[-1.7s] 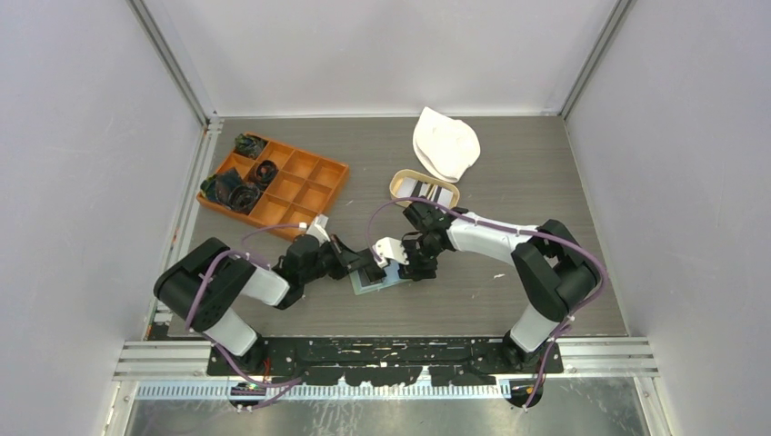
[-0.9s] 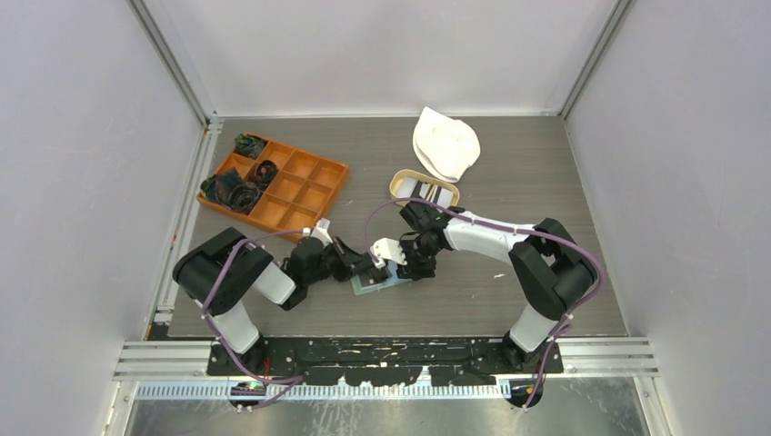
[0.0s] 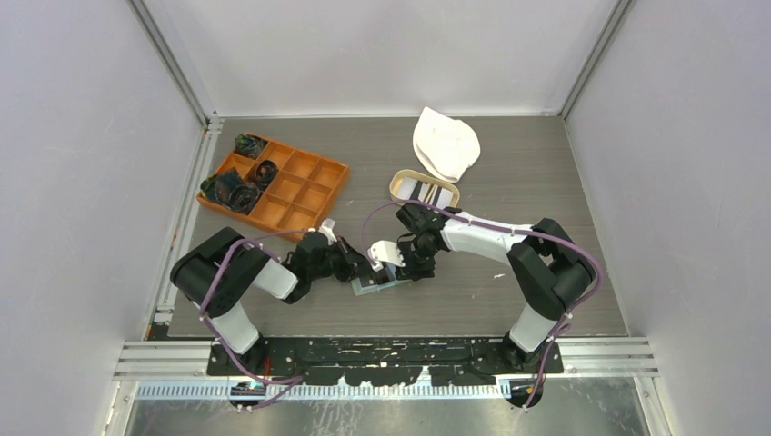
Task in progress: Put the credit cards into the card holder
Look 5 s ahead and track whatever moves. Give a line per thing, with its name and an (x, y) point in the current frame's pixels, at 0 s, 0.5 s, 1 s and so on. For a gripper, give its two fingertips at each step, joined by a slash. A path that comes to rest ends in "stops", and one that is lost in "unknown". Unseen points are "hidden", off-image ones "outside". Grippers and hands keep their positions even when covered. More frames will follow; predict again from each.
robot's left gripper: (377, 266)/(378, 265) (380, 265)/(382, 263) (382, 265)/(384, 263) (383, 265)/(385, 263) (385, 265)/(387, 263) (383, 263)/(385, 260) (381, 262)/(383, 259) (369, 261)/(372, 258) (342, 255)/(356, 255) (352, 270)/(360, 268) (358, 276)/(367, 274)
robot's right gripper: (413, 279)/(409, 264) (413, 280)/(409, 264) (411, 281)/(406, 267) (368, 278)/(368, 278) (366, 276)/(366, 276) (372, 272)/(372, 272) (382, 267)/(382, 267) (392, 266)/(392, 262) (399, 250)/(403, 247) (405, 256)/(410, 254) (406, 259)/(411, 256)

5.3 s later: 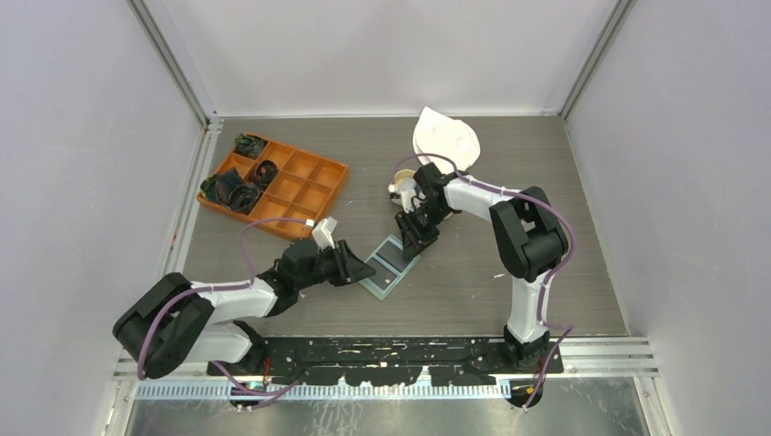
light green card holder: (385, 267) (385, 267) (385, 267) (384, 268) (381, 269) (379, 271) (371, 285) (371, 285) (371, 285) (377, 282) (385, 276)
black credit card: (377, 276) (377, 276) (377, 276) (375, 275) (372, 277) (369, 278) (359, 289) (359, 289) (359, 289) hidden (373, 281)
robot's left gripper: (368, 271)/(374, 270) (383, 258)/(386, 257) (384, 259)/(385, 258) (385, 258)/(385, 257) (378, 262)/(383, 261) (358, 257)/(364, 256) (333, 275)/(337, 274) (336, 284)/(339, 283) (335, 297)/(337, 297) (344, 292)/(345, 291) (350, 277)/(354, 277)
robot's right gripper: (405, 259)/(412, 256) (405, 259)/(412, 256) (404, 259)/(412, 256) (404, 262)/(409, 261) (398, 259)/(402, 260) (385, 259)/(389, 260) (368, 281)/(373, 280) (365, 288)/(373, 282) (361, 297)/(368, 290) (358, 305)/(365, 299) (393, 225)/(412, 198)

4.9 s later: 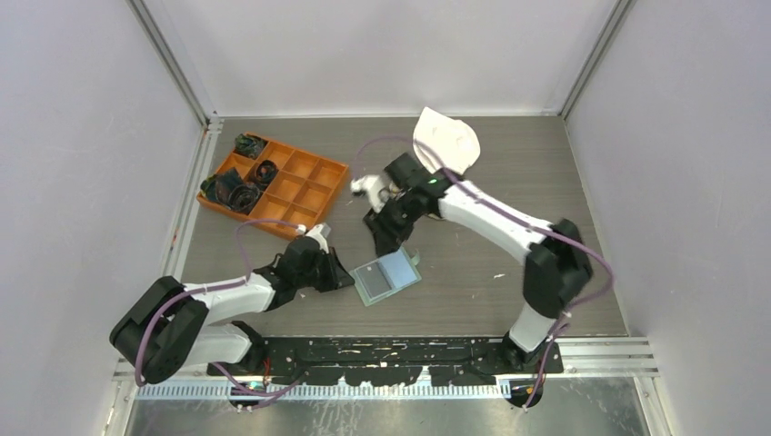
beige oval card tray: (424, 194) (424, 194) (425, 195) (426, 196) (428, 196) (430, 197) (430, 198) (430, 198) (416, 202) (408, 205) (407, 205)
silver credit card: hidden (411, 189) (412, 190) (413, 191) (414, 191) (417, 193) (417, 193) (417, 193) hidden (396, 204) (396, 204)
robot's left gripper: (351, 280)/(353, 280) (341, 263)/(356, 264) (339, 266)/(353, 267) (342, 266)/(356, 267) (343, 266)/(357, 267) (344, 267)/(358, 267) (375, 231)/(388, 232) (398, 205)/(412, 206) (402, 199)/(420, 199) (393, 197)/(411, 198) (402, 203)/(414, 202)
robot's right gripper: (378, 255)/(385, 243) (415, 196)/(437, 185) (426, 201)/(444, 200) (433, 193)/(445, 194) (437, 197)/(443, 197) (447, 199)/(453, 200) (454, 188)/(471, 189) (453, 210)/(466, 209) (443, 210)/(450, 209) (438, 209)/(444, 208) (437, 209)/(443, 208)

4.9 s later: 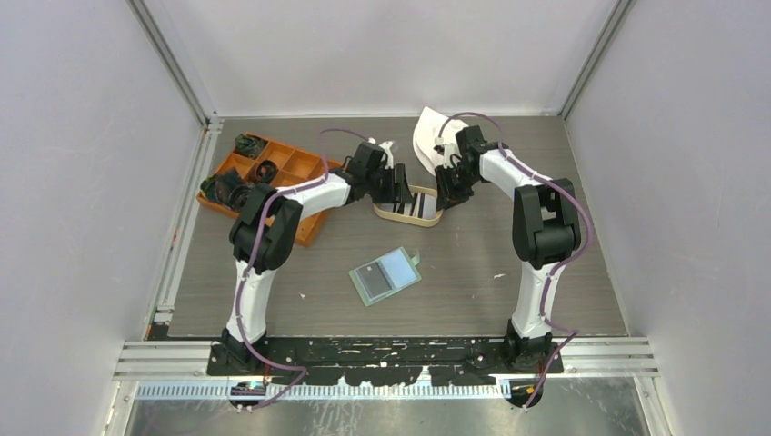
silver credit card: (396, 204) hidden hidden hidden hidden hidden (400, 202) (400, 198) (398, 189) (392, 191) (385, 226)
robot's left gripper: (400, 202)/(414, 201) (413, 203)/(421, 201) (419, 202)/(427, 198) (421, 211)/(430, 206) (419, 209)/(427, 205) (413, 206)/(420, 203) (408, 205)/(411, 203) (404, 201)/(405, 200) (400, 190)/(400, 190) (392, 190)/(393, 190) (384, 232)/(385, 233)
robot's right gripper: (437, 209)/(443, 208) (437, 209)/(443, 208) (437, 209)/(443, 208) (437, 209)/(443, 208) (436, 209)/(443, 208) (436, 210)/(443, 209) (436, 210)/(443, 209) (434, 210)/(443, 209) (430, 211)/(447, 208) (436, 195)/(455, 186) (416, 226)/(423, 207)

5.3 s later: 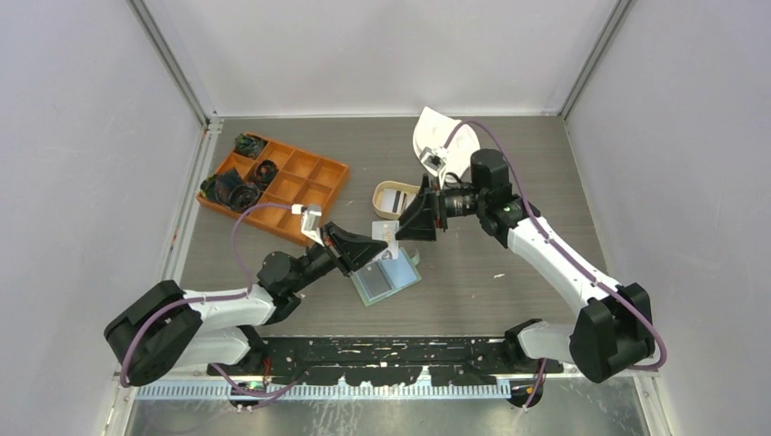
silver credit card: (385, 238) (385, 237) (394, 250) (397, 258) stops
robot's left gripper: (385, 241)/(386, 241) (386, 239)/(386, 241) (354, 244)/(363, 249) (347, 281)/(360, 279) (352, 282)/(367, 279) (357, 277)/(367, 275) (354, 272)/(364, 270) (356, 284)/(368, 282) stops
robot's right gripper: (396, 234)/(397, 222) (390, 235)/(390, 235) (401, 239)/(401, 239) (401, 255)/(401, 255) (399, 259)/(399, 259) (400, 260)/(400, 260) stops

